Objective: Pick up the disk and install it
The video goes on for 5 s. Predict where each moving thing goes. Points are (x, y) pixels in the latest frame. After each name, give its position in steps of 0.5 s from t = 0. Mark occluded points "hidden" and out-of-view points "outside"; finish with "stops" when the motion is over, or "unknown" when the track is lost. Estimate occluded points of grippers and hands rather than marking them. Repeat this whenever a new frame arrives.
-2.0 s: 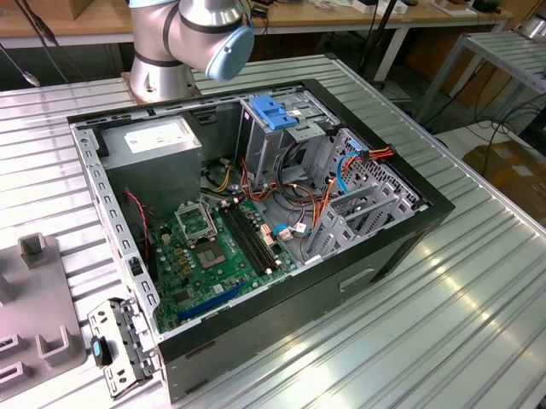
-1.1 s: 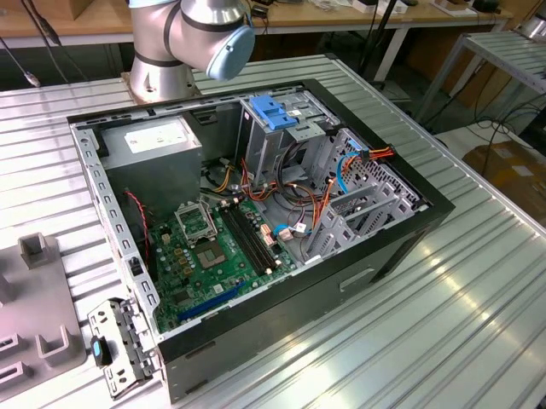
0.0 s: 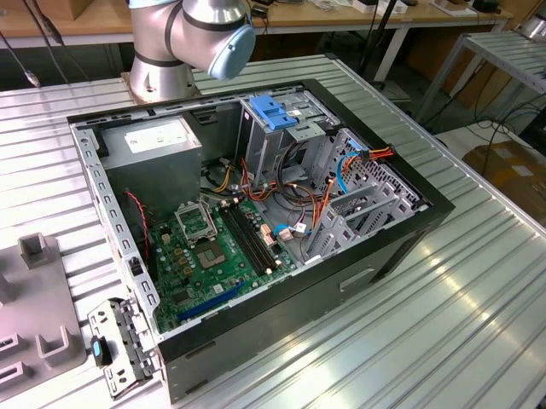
hard disk in blue caddy: hidden hidden hidden (4, 130) (8, 118) (11, 107) (15, 94) (20, 84) (25, 80) (30, 76) (36, 72)

